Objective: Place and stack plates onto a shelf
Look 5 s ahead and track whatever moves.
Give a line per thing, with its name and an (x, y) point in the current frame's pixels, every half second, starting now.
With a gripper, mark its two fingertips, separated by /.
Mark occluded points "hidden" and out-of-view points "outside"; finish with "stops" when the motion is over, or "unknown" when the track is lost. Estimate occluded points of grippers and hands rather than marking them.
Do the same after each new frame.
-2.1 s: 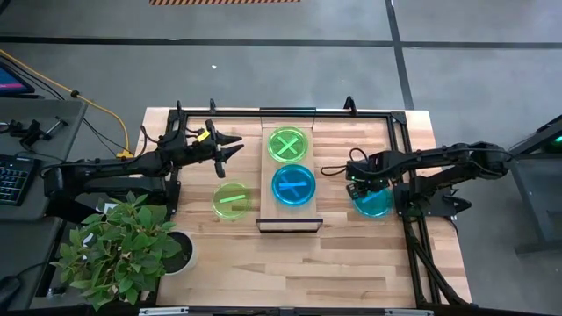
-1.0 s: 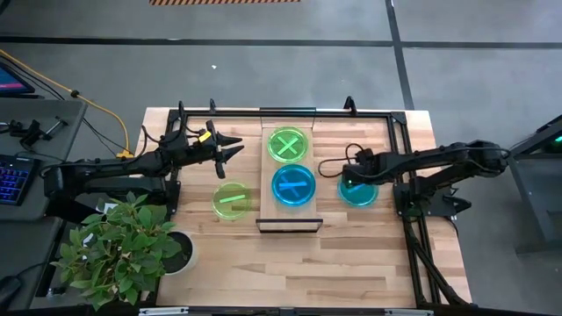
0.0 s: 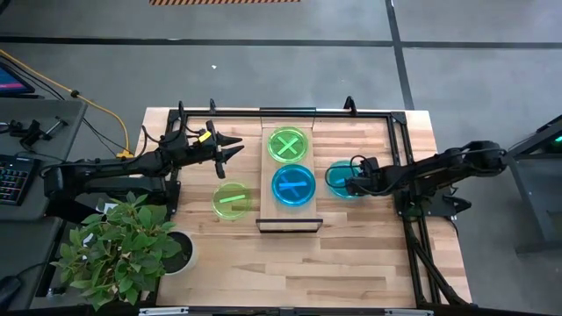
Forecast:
translucent blue plate: (345, 180) (342, 176) (344, 162) (324, 164) (303, 179) (293, 188) (292, 188) (292, 185) stops
robot's right gripper: (362, 177)/(362, 177) (360, 169)/(360, 169) (361, 152)/(361, 152) (344, 147)/(344, 147) (317, 164)/(317, 164) (308, 172)/(308, 172) (303, 172)/(307, 168) (307, 212)/(307, 211) (305, 207)/(305, 206) (305, 203)/(305, 203) (310, 195)/(310, 195)

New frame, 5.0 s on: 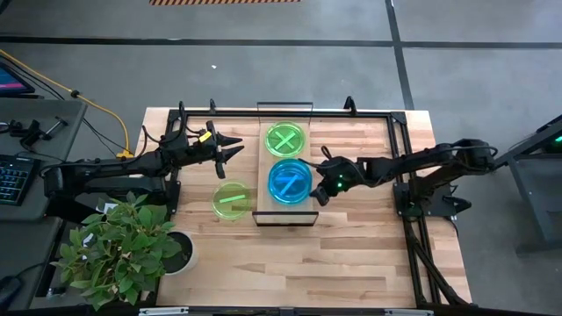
robot's right gripper: (310, 195)/(310, 195) (310, 192)/(310, 192) (304, 193)/(304, 193) (295, 187)/(295, 187) (281, 187)/(281, 187) (287, 203)/(287, 203) (287, 207)/(287, 207) (287, 210)/(287, 210) (286, 209)/(286, 209) (287, 201)/(287, 201) (303, 178)/(303, 178)

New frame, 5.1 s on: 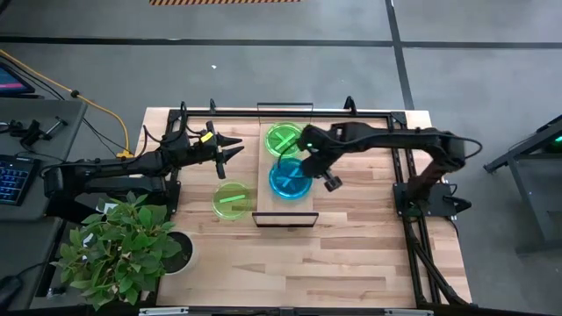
translucent green plate: (232, 200) (232, 200) (232, 200) (232, 200) (232, 200) (232, 200) (234, 198) (234, 201) (243, 175) (256, 141) (266, 136)
robot's left gripper: (243, 141)/(244, 147) (242, 141)/(244, 146) (242, 139)/(244, 145) (242, 139)/(244, 144) (238, 158)/(239, 163) (235, 175)/(235, 180) (234, 177)/(234, 182) (233, 182)/(233, 184) (228, 168)/(228, 168) (238, 125)/(238, 125) (268, 120)/(268, 120)
robot's right gripper: (307, 177)/(307, 177) (310, 167)/(310, 167) (315, 127)/(315, 127) (314, 130)/(314, 130) stops

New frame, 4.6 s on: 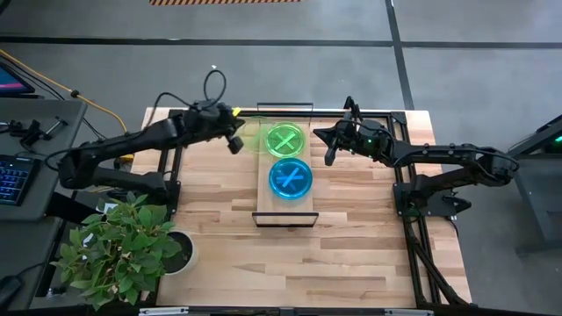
translucent green plate: (258, 134) (268, 137) (278, 139) (286, 141) stops
robot's left gripper: (243, 122)/(243, 122) (268, 121)/(268, 121) (272, 125)/(272, 126) (271, 124)/(273, 128) (268, 118)/(272, 124) (259, 133)/(259, 133) (265, 134)/(265, 134) (272, 132)/(272, 132) (254, 155)/(254, 155) (233, 169)/(233, 169) (232, 175)/(232, 175)
robot's right gripper: (314, 131)/(314, 131) (314, 133)/(314, 133) (314, 133)/(314, 133) (314, 132)/(314, 132) (314, 133)/(314, 133) (314, 133)/(314, 133) (314, 133)/(314, 133) (314, 132)/(314, 132) (313, 134)/(313, 134) (312, 136)/(312, 136) (322, 157)/(322, 157)

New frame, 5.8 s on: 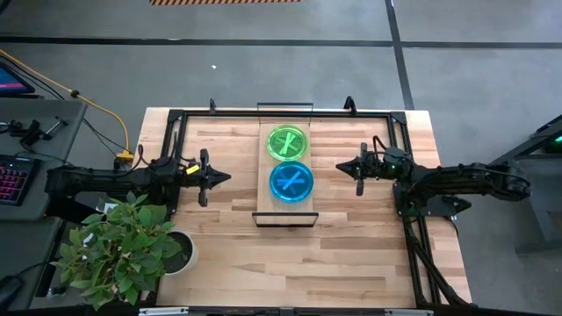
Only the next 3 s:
robot's right gripper: (336, 166)/(336, 166) (344, 169)/(344, 169) (356, 162)/(356, 162) stops

